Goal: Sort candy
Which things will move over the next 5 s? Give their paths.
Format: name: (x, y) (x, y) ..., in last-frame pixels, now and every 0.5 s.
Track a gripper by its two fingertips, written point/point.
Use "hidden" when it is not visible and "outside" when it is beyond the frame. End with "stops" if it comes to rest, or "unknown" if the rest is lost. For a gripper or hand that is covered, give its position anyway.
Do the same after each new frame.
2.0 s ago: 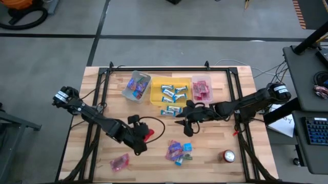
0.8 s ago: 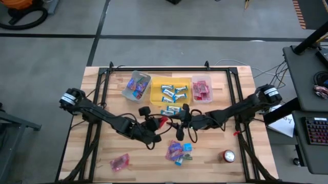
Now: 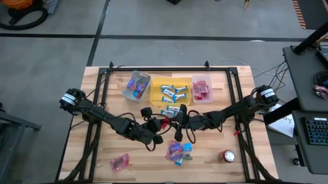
red candy packet: (165, 123) (165, 123) (180, 105) (195, 87) (198, 87) (198, 89) (198, 91) stops
robot's left gripper: (166, 119)/(166, 119) (165, 118)/(166, 121) (162, 116)/(164, 121) (157, 120)/(159, 126) (156, 122)/(157, 127) (155, 123)/(157, 129) (152, 127)/(153, 132) (152, 128)/(153, 133) (164, 127)/(164, 132) (166, 115)/(167, 119) (165, 112)/(166, 116)
robot's right gripper: (165, 122)/(165, 120) (165, 121)/(165, 121) (169, 114)/(169, 114) (195, 87)/(195, 87) (200, 89)/(200, 89) (198, 89)/(198, 89) (198, 86)/(201, 84) (195, 84)/(198, 82) (192, 96)/(194, 93) stops

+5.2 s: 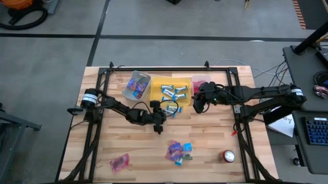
blue and white candy bar: (168, 113) (170, 116) (169, 124) (170, 126) (171, 125) (170, 123) (169, 113) (166, 99) (163, 98) (160, 97) (160, 97)
robot's left gripper: (165, 111)/(165, 115) (165, 117)/(165, 120) (166, 124)/(165, 128) (168, 124)/(167, 129) (169, 124)/(168, 129) (168, 126)/(168, 126) (170, 116)/(170, 117) (164, 89)/(165, 91) (164, 88)/(164, 91) (166, 94)/(166, 98) (168, 114)/(168, 118)
robot's right gripper: (192, 97)/(194, 95) (192, 98)/(194, 95) (192, 98)/(194, 95) (192, 98)/(194, 95) (191, 98)/(193, 96) (191, 98)/(193, 96) (191, 98)/(193, 96) (191, 98)/(193, 96) (191, 98)/(193, 96) (191, 100)/(193, 98) (187, 115)/(188, 113)

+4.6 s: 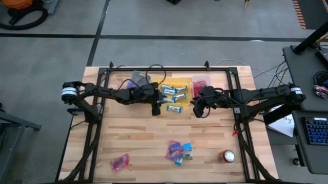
purple candy packet: (175, 151) (175, 151) (175, 151) (175, 151) (175, 151) (175, 151) (175, 151) (173, 150) (171, 149) (168, 148) (166, 147)
robot's left gripper: (167, 98)/(167, 101) (168, 119)/(167, 123) (164, 132)/(163, 136) (161, 136)/(160, 140) (156, 137)/(156, 142) (156, 136)/(156, 141) (157, 136)/(157, 140) (157, 136)/(157, 140) (159, 139)/(159, 144) (163, 146)/(161, 154) (163, 145)/(161, 153)
robot's right gripper: (191, 102)/(192, 99) (186, 119)/(187, 116) (182, 139)/(182, 135) (179, 152)/(179, 147) (177, 150)/(177, 148) (180, 159)/(179, 151) (178, 159)/(177, 149) (176, 154)/(176, 149) (175, 151)/(175, 151) (167, 151)/(167, 150) (165, 150)/(165, 150)

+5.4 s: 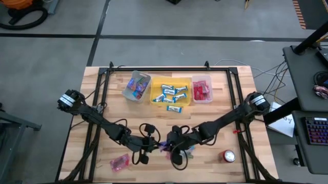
purple candy packet: (165, 146) (155, 122) (146, 98) (141, 84) (139, 86) stops
robot's left gripper: (162, 146)/(162, 147) (155, 125)/(155, 125) (137, 89)/(137, 89) (135, 83)/(136, 84) (141, 85)/(143, 88) (153, 107)/(154, 110) (157, 124)/(157, 128) stops
robot's right gripper: (164, 149)/(164, 147) (168, 135)/(169, 127) (174, 122)/(176, 114) (175, 122)/(177, 114) (180, 123)/(182, 115) (184, 136)/(185, 128) (181, 130)/(183, 122) (179, 121)/(182, 114) (176, 117)/(179, 111) (175, 114)/(178, 108) (176, 113)/(176, 112)

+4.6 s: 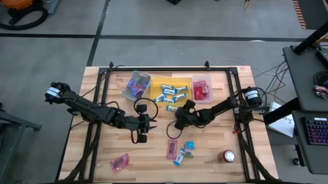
blue and white candy bar: (174, 109) (172, 110) (169, 113) (168, 97) (168, 90) (169, 92) (169, 94) stops
pink candy packet: (119, 163) (119, 163) (119, 163) (119, 163) (119, 163) (119, 163) (120, 163) (121, 162) (121, 162) (128, 157) (142, 156)
robot's left gripper: (157, 122)/(157, 126) (157, 122)/(157, 126) (155, 126)/(155, 130) (147, 142)/(147, 146) (137, 155)/(138, 158) (131, 152)/(131, 155) (122, 158)/(123, 163) (113, 161)/(116, 167) (115, 161)/(116, 164) (121, 161)/(121, 161) (139, 155)/(139, 155)
robot's right gripper: (175, 114)/(178, 108) (176, 113)/(176, 113) (173, 116)/(173, 116) (174, 96)/(174, 96) (172, 92)/(172, 92) (172, 94)/(173, 90) (170, 95)/(172, 89) (169, 99)/(170, 93) (169, 99)/(171, 93) (169, 102)/(170, 96) (170, 113)/(170, 106)

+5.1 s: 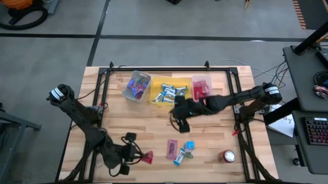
pink candy packet: (146, 157) (155, 157) (158, 150) (159, 154) (163, 151) (163, 150) (166, 139) (186, 101) (198, 88) (200, 89) (200, 90)
robot's left gripper: (143, 156)/(143, 156) (153, 154)/(153, 154) (157, 150)/(157, 150) (159, 155)/(159, 155) (163, 149)/(163, 149) (164, 147)/(163, 149) (160, 143)/(158, 149) (152, 125)/(152, 131) (151, 121)/(152, 127) stops
robot's right gripper: (170, 119)/(170, 112) (170, 144)/(167, 137) (166, 146)/(163, 138) (167, 155)/(162, 148) (166, 155)/(161, 148) (164, 152)/(164, 152) (163, 142)/(163, 142) (181, 99)/(181, 99) (200, 83)/(200, 83) (199, 84)/(199, 84) (201, 83)/(204, 81)

